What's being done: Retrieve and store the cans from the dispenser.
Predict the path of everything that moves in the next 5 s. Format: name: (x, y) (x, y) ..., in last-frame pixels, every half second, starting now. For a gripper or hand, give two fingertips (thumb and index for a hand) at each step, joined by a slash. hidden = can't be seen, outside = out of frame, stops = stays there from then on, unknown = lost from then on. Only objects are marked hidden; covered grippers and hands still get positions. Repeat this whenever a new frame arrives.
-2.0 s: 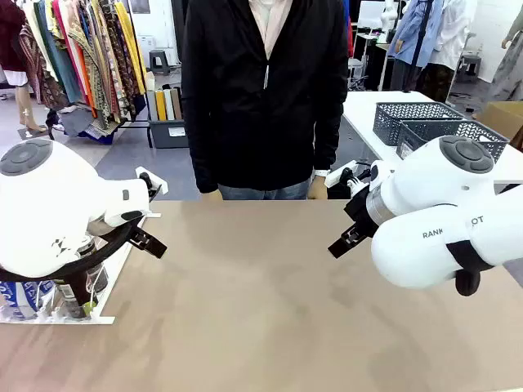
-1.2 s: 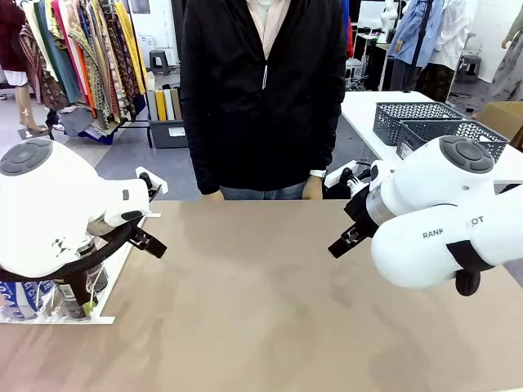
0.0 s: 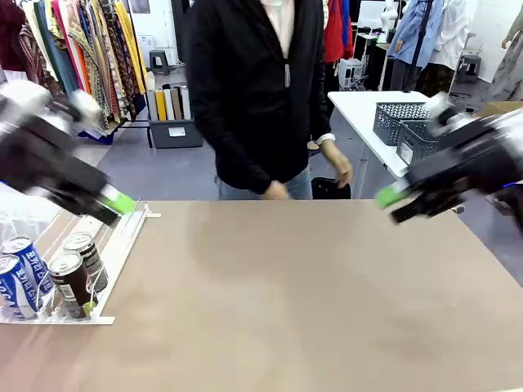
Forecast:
gray plastic basket: (452, 147) (452, 147) (456, 149) (451, 198) (385, 234) (381, 240) stops
hand on the left: (290, 202)/(284, 212) (417, 134)/(431, 150) (431, 136)/(452, 146) (387, 163)/(395, 179) (324, 179)/(322, 201) (291, 184)/(292, 202) (245, 200)/(241, 209) (254, 201)/(249, 210) (263, 196)/(258, 204) (277, 0)/(270, 0) (253, 0)/(245, 0)
hand on the right: (337, 176)/(341, 187) (404, 114)/(399, 128) (406, 121)/(410, 127) (429, 147)/(443, 147) (388, 176)/(402, 179) (372, 176)/(382, 186) (326, 191)/(332, 200) (340, 196)/(347, 203) (342, 196)/(351, 203) (339, 197)/(344, 204) (318, 197)/(324, 205)
robot's left gripper: (132, 214)/(120, 223) outside outside outside outside outside outside (15, 259)/outside (27, 275)/outside (27, 277)/outside (21, 277)/outside
robot's right gripper: (395, 222)/(381, 202) outside outside outside stops

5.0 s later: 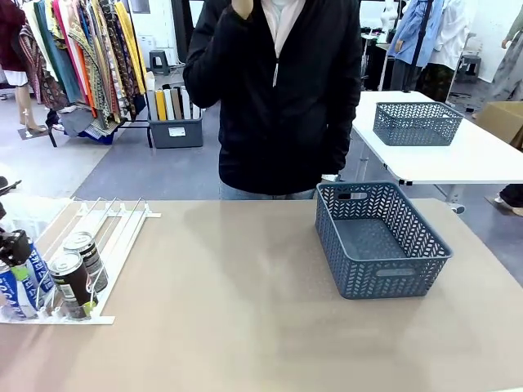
blue Pocari Sweat can: (15, 289) hidden hidden hidden (34, 202) (152, 232) (238, 260) (243, 265) stops
blue Pocari Sweat can: (29, 265) (24, 275) (18, 284) (16, 287) stops
hand on the left: (253, 0)/(245, 0) (240, 85)/(234, 89) (227, 170)/(222, 178) (228, 204)/(223, 214) (229, 205)/(224, 215) (228, 205)/(224, 215) (229, 205)/(224, 215) (229, 205)/(224, 215) (229, 205)/(224, 215) (229, 205)/(224, 215) (250, 230)/(234, 240)
robot's left gripper: (21, 277)/outside (18, 274)/outside outside outside outside (179, 210)/(159, 201) (249, 260)/(234, 246) (250, 261)/(235, 248) (253, 259)/(230, 240) (215, 228)/(184, 210) (22, 213)/(10, 222)

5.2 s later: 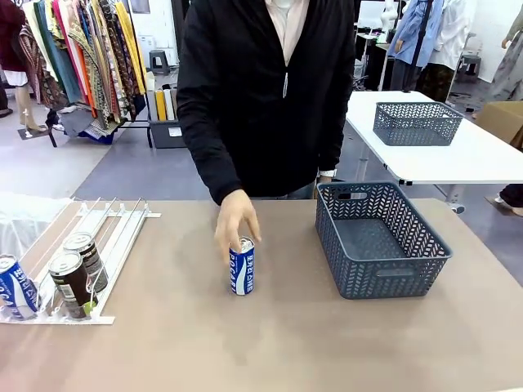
blue Pocari Sweat can: (242, 265) (315, 200) (373, 212) stops
hand on the left: (259, 240)/(239, 250) (315, 169)/(311, 186) (375, 194)/(388, 200) (324, 171)/(318, 178) (254, 194)/(248, 203) (243, 197)/(239, 205) (243, 200)/(239, 209) (240, 204)/(235, 213) (224, 206)/(219, 215) (219, 206)/(214, 215) (219, 204)/(215, 213)
hand on the right: (315, 194)/(320, 203) (325, 192)/(330, 201) outside (339, 196)/(346, 203) (340, 196)/(346, 203) (339, 196)/(346, 203) (339, 196)/(346, 203) (338, 196)/(345, 204) (320, 198)/(326, 206) (307, 199)/(313, 208) (310, 199)/(315, 208)
robot's left gripper: outside outside outside outside outside outside outside (19, 267)/outside (29, 269)/outside (26, 276)/outside (22, 277)/outside

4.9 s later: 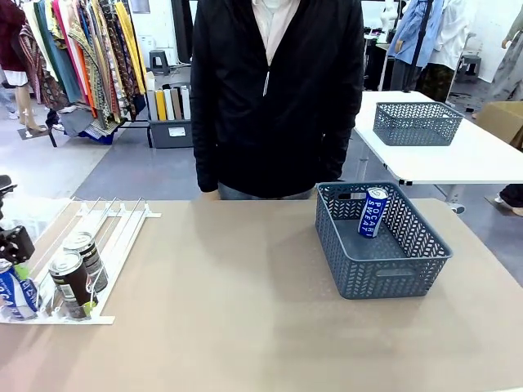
blue Pocari Sweat can: (15, 289) (14, 286) (10, 260) (0, 206) (0, 202) (119, 172) (243, 230) (244, 245) (241, 250) stops
hand on the left: (219, 204)/(214, 213) (221, 204)/(216, 213) (222, 205)/(217, 214) (222, 205)/(217, 214) (222, 205)/(217, 214) (222, 205)/(217, 214) (224, 205)/(219, 214) (223, 205)/(218, 214) (222, 205)/(217, 214) (222, 205)/(217, 214) (235, 202)/(229, 210)
robot's left gripper: (23, 277)/outside (18, 279)/outside (9, 256)/outside outside outside (129, 169)/(101, 166) (249, 224)/(229, 216) (251, 241)/(233, 234) (248, 246)/(231, 237) (253, 243)/(226, 229) (242, 209)/(209, 202)

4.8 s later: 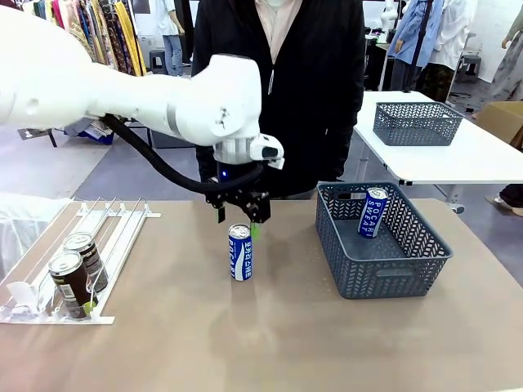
blue Pocari Sweat can: (240, 252) (240, 252) (240, 252) (255, 239) (317, 189) (341, 214) stops
hand on the left: (222, 205)/(217, 214) (254, 197)/(247, 204) (259, 212)/(253, 219) (265, 212)/(265, 221) (327, 157)/(321, 163) (355, 193)/(362, 195) (316, 167)/(313, 176) (248, 203)/(243, 212) (251, 204)/(246, 213) (255, 203)/(250, 213) (290, 189)/(286, 208)
hand on the right: (312, 199)/(318, 208) (311, 199)/(317, 208) (314, 198)/(319, 207) (317, 196)/(323, 204) (324, 194)/(328, 203) outside (336, 195)/(342, 203) (343, 197)/(350, 205) (343, 197)/(350, 205) (340, 193)/(346, 202) (376, 180)/(383, 191)
robot's left gripper: (253, 234)/(223, 221) (164, 155)/(134, 164) outside outside outside (16, 192)/outside (46, 216)/outside (51, 216)/outside (84, 250)/(35, 247) (89, 265)/(42, 265) (93, 263)/(48, 265)

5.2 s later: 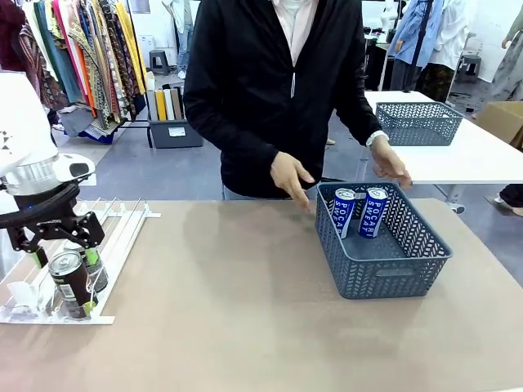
blue Pocari Sweat can: (373, 212) (377, 202) (402, 180) (432, 154) (446, 149) stops
blue Pocari Sweat can: (342, 213) (350, 204) (384, 179) (424, 150) (440, 143) stops
black Pepsi can: (73, 285) (73, 285) (70, 282) (68, 278) (40, 242) (20, 214) (76, 223) (200, 215) (257, 246) (259, 240) (259, 248)
black Pepsi can: (87, 262) (87, 262) (87, 262) (87, 263) (78, 278) (74, 285) stops
gray plastic basket: (381, 240) (390, 226) (415, 193) (444, 155) (454, 148) stops
hand on the left: (313, 180)/(309, 206) (331, 176)/(335, 200) (374, 161)/(384, 178) (423, 143)/(439, 151) (381, 164)/(389, 171) (282, 202)/(275, 210) (259, 203)/(253, 212) (259, 203)/(253, 212) outside (378, 145)/(376, 156) (398, 113)/(401, 122)
hand on the right: (402, 174)/(410, 185) (388, 173)/(401, 176) (393, 153)/(402, 156) (403, 127)/(406, 133) (383, 150)/(385, 156) (348, 195)/(352, 200) (352, 196)/(358, 202) (343, 195)/(349, 200) (342, 194)/(347, 199) (367, 122)/(364, 129) outside
robot's left gripper: (92, 262)/(47, 264) (89, 266)/(44, 267) (83, 270)/(53, 270) (82, 267)/(52, 267) (45, 219)/(9, 217) (21, 196)/outside (36, 204)/outside (209, 193)/(183, 186) (269, 235)/(249, 226) (271, 231)/(251, 222) (276, 231)/(248, 218)

